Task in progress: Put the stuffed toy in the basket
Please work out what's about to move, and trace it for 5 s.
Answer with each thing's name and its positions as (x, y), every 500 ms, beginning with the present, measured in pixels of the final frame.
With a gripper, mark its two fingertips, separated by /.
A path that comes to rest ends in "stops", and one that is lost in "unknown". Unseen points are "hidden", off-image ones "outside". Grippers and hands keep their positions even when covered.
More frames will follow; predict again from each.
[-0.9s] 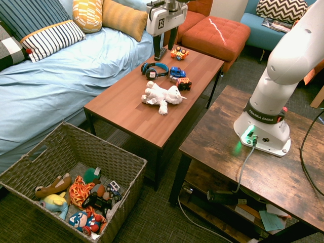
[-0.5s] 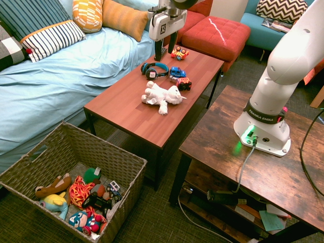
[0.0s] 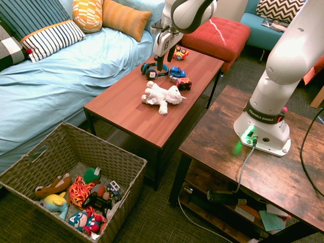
white stuffed unicorn: (163, 97) (163, 97) (162, 97) (162, 96) (161, 95) (161, 94) (156, 92) (149, 91) (139, 90) (103, 98) (79, 131)
gripper: (168, 63)/(160, 71) (167, 75)/(160, 84) (169, 86)/(163, 95) (167, 90)/(161, 99) (167, 97)/(161, 105) (167, 95)/(160, 103) (165, 95)/(161, 100) (162, 95)/(160, 98) (146, 91)/(145, 92) (109, 95)/(108, 97) (85, 125)/(83, 127)

